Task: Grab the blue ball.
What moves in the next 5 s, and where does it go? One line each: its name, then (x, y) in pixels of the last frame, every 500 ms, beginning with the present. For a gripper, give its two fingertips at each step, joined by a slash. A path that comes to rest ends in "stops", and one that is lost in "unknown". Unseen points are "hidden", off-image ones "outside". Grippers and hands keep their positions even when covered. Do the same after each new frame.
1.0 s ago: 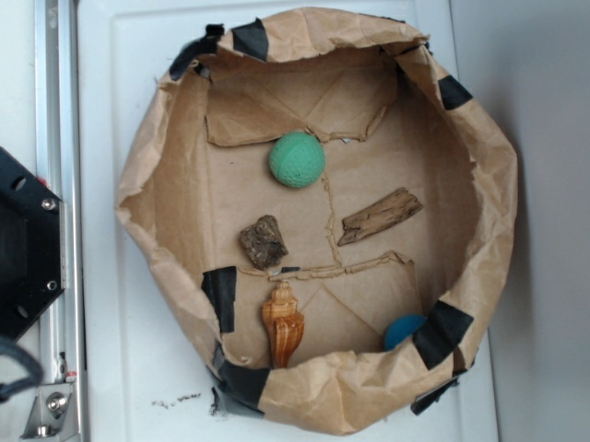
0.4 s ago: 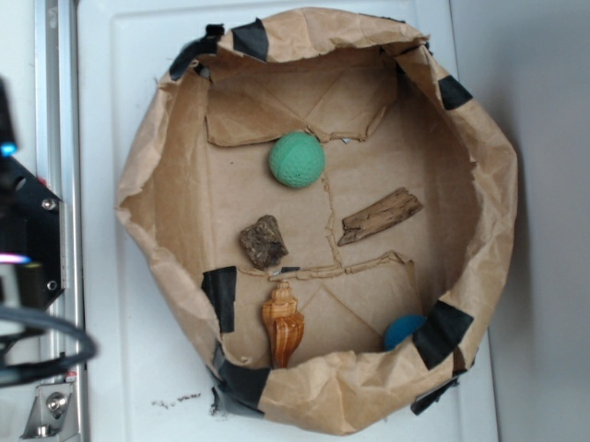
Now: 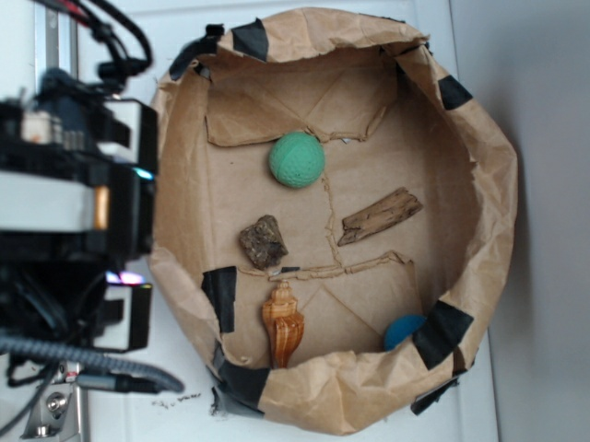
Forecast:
blue ball: (409, 341) (409, 341) (409, 341) (409, 341) (409, 341) (409, 341) (409, 341) (406, 344) (405, 345) (402, 346) (398, 347)
black robot gripper: (141, 166)/(136, 289) (279, 144)/(242, 265) (352, 150)/(309, 258) (403, 160)/(362, 253) (402, 178)/(355, 267) (395, 202)/(339, 290) (405, 245)/(342, 321) (422, 285)/(364, 351) (432, 291)/(372, 357) (423, 301)/(371, 360) (414, 306)/(367, 358)

